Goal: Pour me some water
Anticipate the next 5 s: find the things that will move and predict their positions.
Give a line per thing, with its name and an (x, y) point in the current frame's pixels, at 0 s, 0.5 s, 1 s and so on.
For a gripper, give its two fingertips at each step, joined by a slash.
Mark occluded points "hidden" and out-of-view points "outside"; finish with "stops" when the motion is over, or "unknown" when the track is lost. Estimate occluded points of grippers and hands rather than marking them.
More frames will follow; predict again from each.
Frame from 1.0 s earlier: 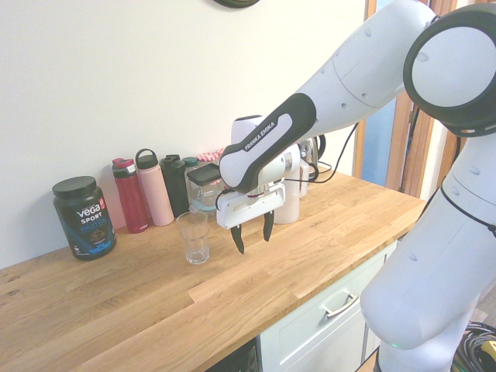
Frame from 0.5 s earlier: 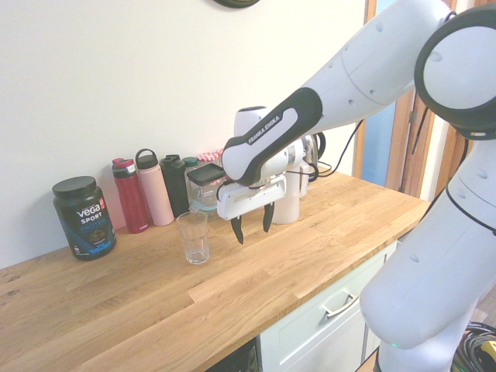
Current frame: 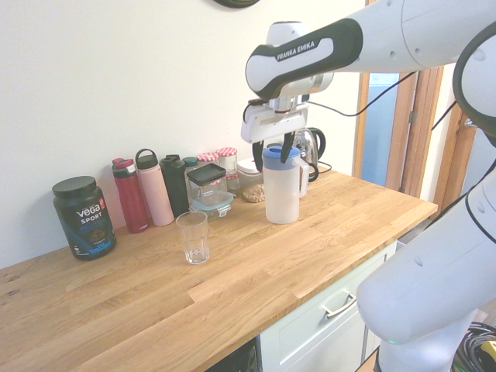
translucent pitcher with blue lid: (283, 184) (283, 184) (283, 184) (283, 184) (283, 184) (280, 178) (276, 171) (263, 172) (244, 186) (239, 198) (245, 205)
white gripper with black fingers: (260, 172)/(284, 163) (284, 167)/(306, 159) (293, 169)/(312, 161) (293, 173)/(310, 165) (294, 177)/(308, 170) (293, 170)/(303, 164) (291, 161)/(299, 157) (280, 159)/(285, 156) (261, 166)/(265, 162) (252, 173)/(255, 168) (252, 179)/(254, 175)

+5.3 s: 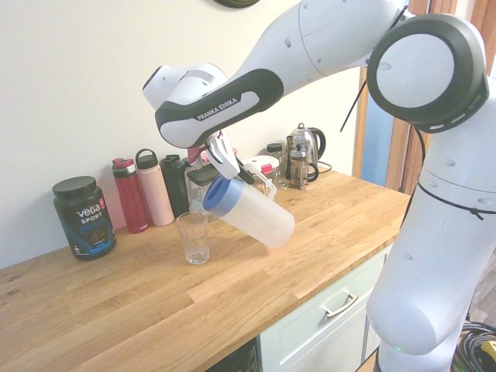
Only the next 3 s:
translucent pitcher with blue lid: (250, 209) (248, 210) (245, 209) (250, 196) (265, 174) (270, 181) (273, 182)
white gripper with black fingers: (252, 184)/(254, 180) (250, 185)/(252, 181) (247, 184)/(250, 180) (258, 172)/(262, 168) (283, 154)/(286, 151) (286, 169)/(291, 165) (285, 172)/(295, 167)

